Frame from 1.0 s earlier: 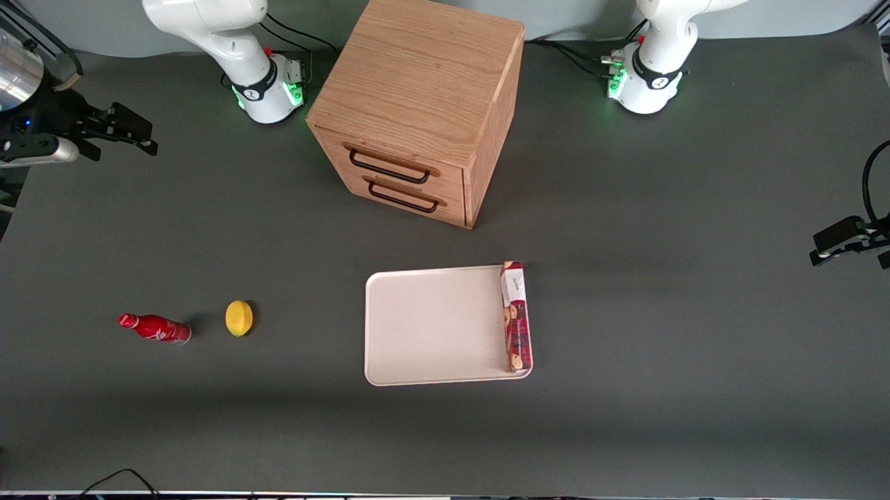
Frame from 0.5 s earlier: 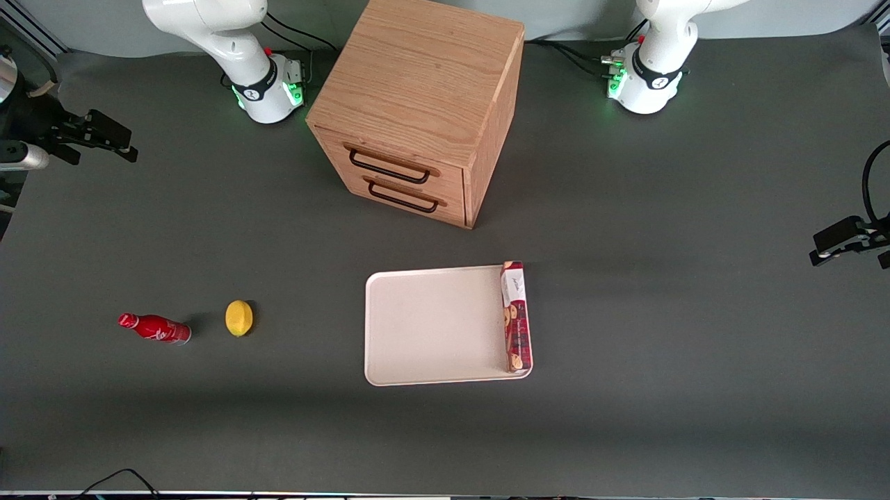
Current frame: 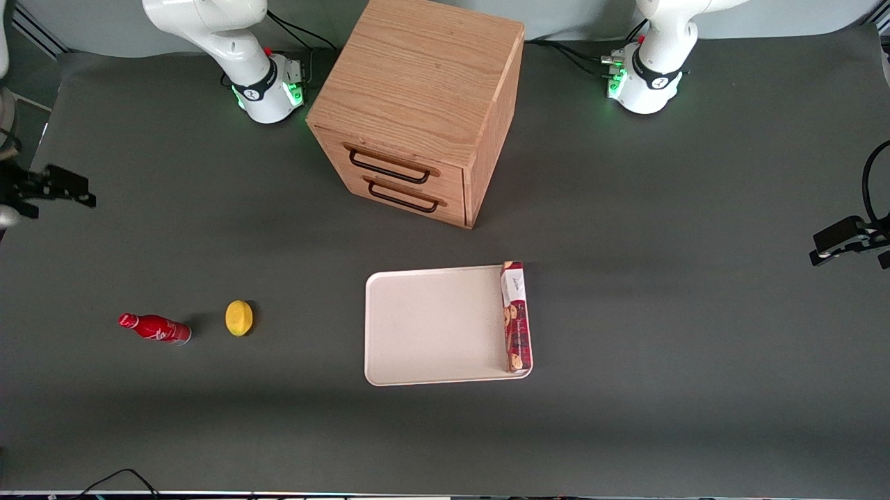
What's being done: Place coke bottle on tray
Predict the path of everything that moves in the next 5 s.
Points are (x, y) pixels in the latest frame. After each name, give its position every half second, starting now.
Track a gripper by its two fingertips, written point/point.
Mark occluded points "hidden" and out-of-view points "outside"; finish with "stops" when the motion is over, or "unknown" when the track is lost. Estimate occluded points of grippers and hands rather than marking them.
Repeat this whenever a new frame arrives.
red coke bottle: (159, 329) (159, 329) (159, 329) (159, 329) (159, 329) (157, 313) (166, 263) (234, 254) (350, 277) (386, 294) (389, 300)
gripper: (42, 214)/(94, 204) (68, 276)/(116, 263) (90, 317)/(136, 304) (112, 332)/(151, 320) (129, 330)/(145, 325) (119, 318)/(134, 313) (75, 270)/(94, 263) (226, 214)/(245, 212) (336, 267)/(353, 271) (376, 290)/(390, 295) (369, 296)/(389, 304)

